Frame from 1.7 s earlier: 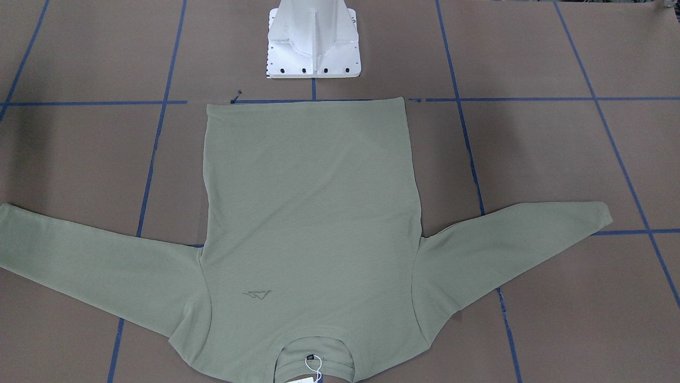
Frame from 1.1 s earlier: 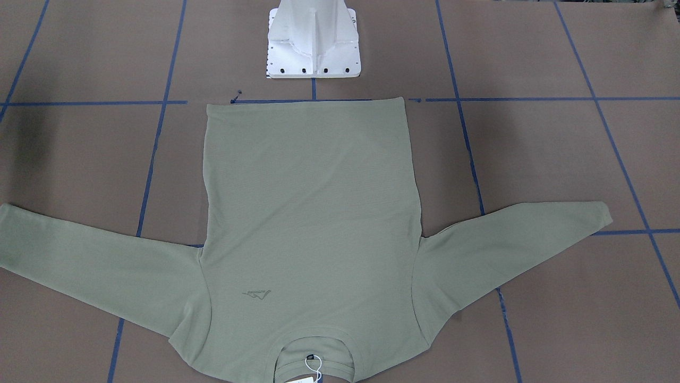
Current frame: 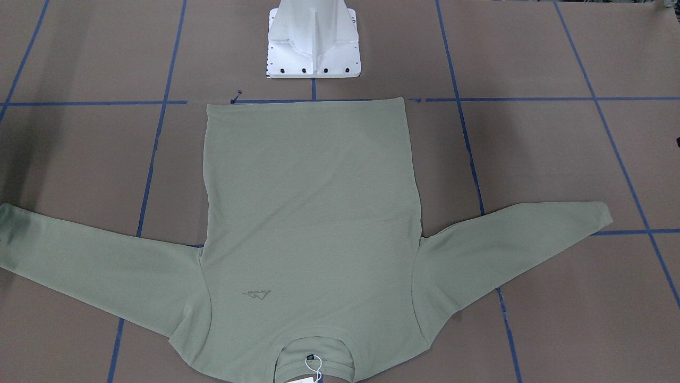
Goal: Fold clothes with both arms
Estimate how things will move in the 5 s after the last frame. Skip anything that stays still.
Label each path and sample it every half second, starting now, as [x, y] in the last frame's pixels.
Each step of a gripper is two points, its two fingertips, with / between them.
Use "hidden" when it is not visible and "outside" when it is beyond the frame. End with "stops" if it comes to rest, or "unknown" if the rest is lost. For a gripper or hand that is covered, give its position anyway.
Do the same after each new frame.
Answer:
green long-sleeved shirt: [303, 247] [303, 247] [303, 247] [305, 247] [310, 247] [315, 247] [321, 247] [330, 247] [332, 246] stops
robot's right gripper: outside outside outside outside outside [67, 249]/[66, 248] [204, 260]/[202, 260] [324, 262]/[323, 262] [374, 257]/[373, 257] [400, 253]/[398, 253] [412, 249]/[410, 249]

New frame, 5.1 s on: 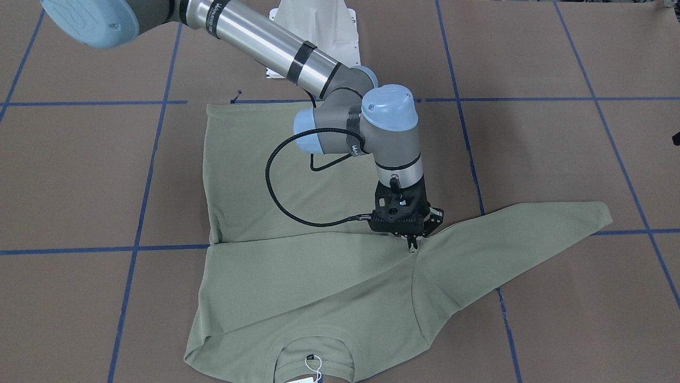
robot's left gripper: outside/[674, 143] outside/[674, 141] outside/[669, 140] outside/[651, 151] [646, 195]/[615, 187] [624, 213]/[595, 209] [623, 219]/[597, 216] [618, 219]/[598, 216] [614, 218]/[597, 216] [608, 218]/[598, 216] [591, 214]/[591, 214]
robot's right gripper: [415, 248]/[413, 248] [422, 247]/[413, 246] [451, 235]/[410, 231] [401, 228]/[361, 220] [301, 234]/[262, 227] [256, 227]/[219, 222] [249, 226]/[212, 221] [251, 222]/[214, 218] [251, 222]/[214, 217] [248, 221]/[211, 216] [242, 213]/[205, 209]

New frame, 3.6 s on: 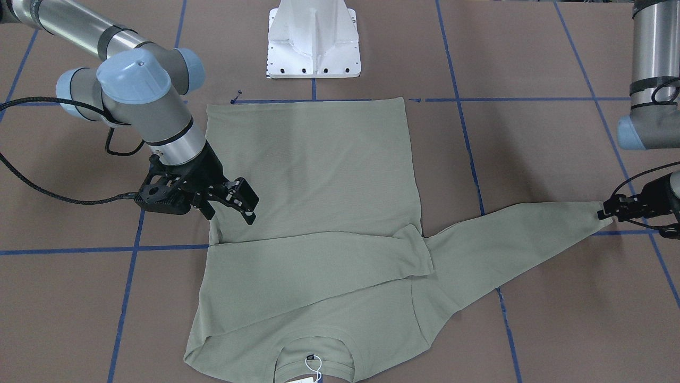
green long-sleeved shirt: [336, 245] [335, 245] [334, 245] [334, 245] [328, 244] [321, 244] [318, 244] stops
robot's left gripper: [617, 219]/[598, 216] [614, 218]/[596, 216] [606, 217]/[599, 216] [589, 212]/[589, 212] [549, 199]/[549, 199] [396, 194]/[396, 194] [291, 241]/[291, 241] [239, 244]/[239, 244] [224, 233]/[221, 233] [237, 224]/[207, 222] [319, 198]/[293, 192]
robot's right gripper: [251, 222]/[214, 218] [251, 222]/[214, 217] [248, 221]/[211, 216] [239, 210]/[202, 207] [202, 201]/[166, 198] [174, 202]/[139, 197] [164, 203]/[129, 197] [122, 198]/[86, 192] [102, 193]/[66, 189] [106, 191]/[71, 188] [172, 169]/[140, 165]

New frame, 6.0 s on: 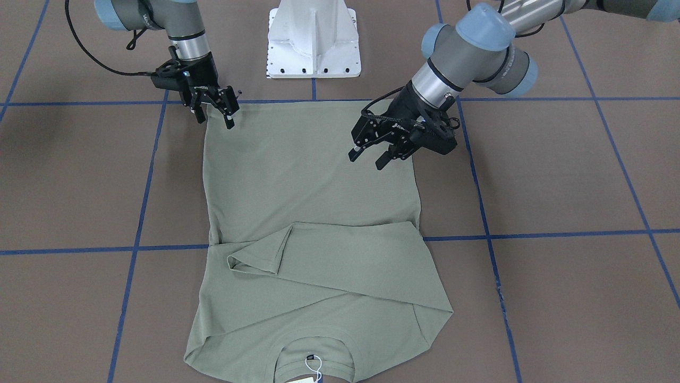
robot's left gripper: [375, 169]/[350, 161] [375, 169]/[350, 161] [375, 170]/[350, 162] [375, 170]/[350, 163] [375, 170]/[350, 162] [379, 168]/[356, 163] [395, 136]/[374, 138] [411, 118]/[391, 123] [408, 110]/[391, 114] [403, 106]/[390, 109] [395, 103]/[395, 103]
robot's right gripper: [231, 129]/[204, 124] [231, 122]/[206, 116] [227, 115]/[205, 110] [224, 111]/[204, 107] [217, 109]/[213, 108] [215, 102]/[214, 102] [215, 96]/[214, 96] stops

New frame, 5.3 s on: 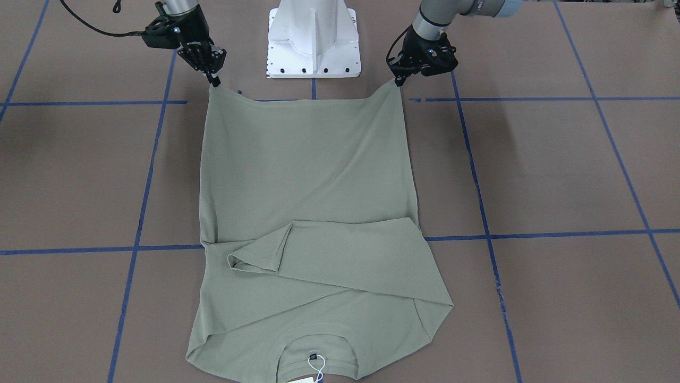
green long-sleeved shirt: [313, 239] [313, 231] [314, 231] [319, 254] [318, 264] [319, 269] stops
robot's left gripper: [396, 85]/[395, 85] [384, 57]/[384, 57] [391, 97]/[391, 97] [425, 161]/[424, 161] [446, 223]/[446, 223] [458, 258]/[458, 258] [464, 270]/[464, 270] [464, 276]/[463, 276] [467, 277]/[461, 280] [467, 276]/[454, 280] [465, 272]/[451, 276]
robot's right gripper: [217, 86]/[217, 86] [209, 70]/[208, 70] [205, 93]/[204, 93] [194, 166]/[193, 166] [183, 253]/[182, 253] [184, 299]/[183, 298] [195, 311]/[194, 310] [197, 312]/[196, 311] [208, 313]/[194, 307] [215, 276]/[192, 266] [211, 221]/[190, 210]

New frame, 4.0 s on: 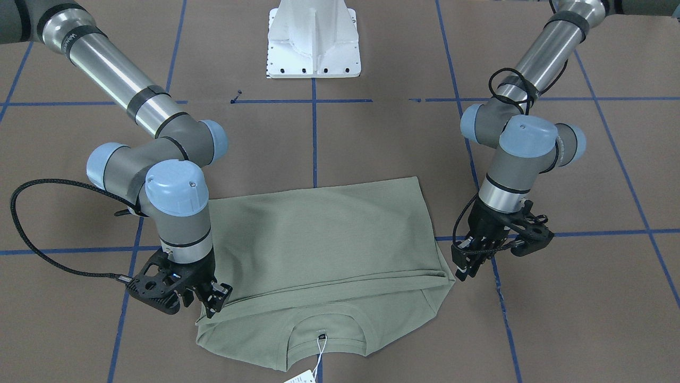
green long-sleeved shirt: [320, 272] [320, 272] [320, 272] [320, 272] [320, 272] [317, 267] [308, 250] [289, 220] [271, 190] [261, 173] [261, 173]
robot's left gripper: [467, 278]/[462, 280] [467, 276]/[454, 280] [465, 272]/[451, 276] [465, 272]/[451, 275] [467, 272]/[452, 275] [467, 272]/[452, 275] [457, 259]/[443, 261] [421, 206]/[408, 206] [384, 159]/[371, 158] stops
robot's right gripper: [207, 313]/[194, 307] [215, 279]/[192, 269] [211, 221]/[190, 211] [211, 212]/[191, 201] [212, 211]/[195, 201] [203, 203]/[202, 202] [202, 153]/[201, 153] [208, 80]/[207, 80] [218, 52]/[214, 50] [214, 75]/[191, 66] [203, 95]/[180, 85]

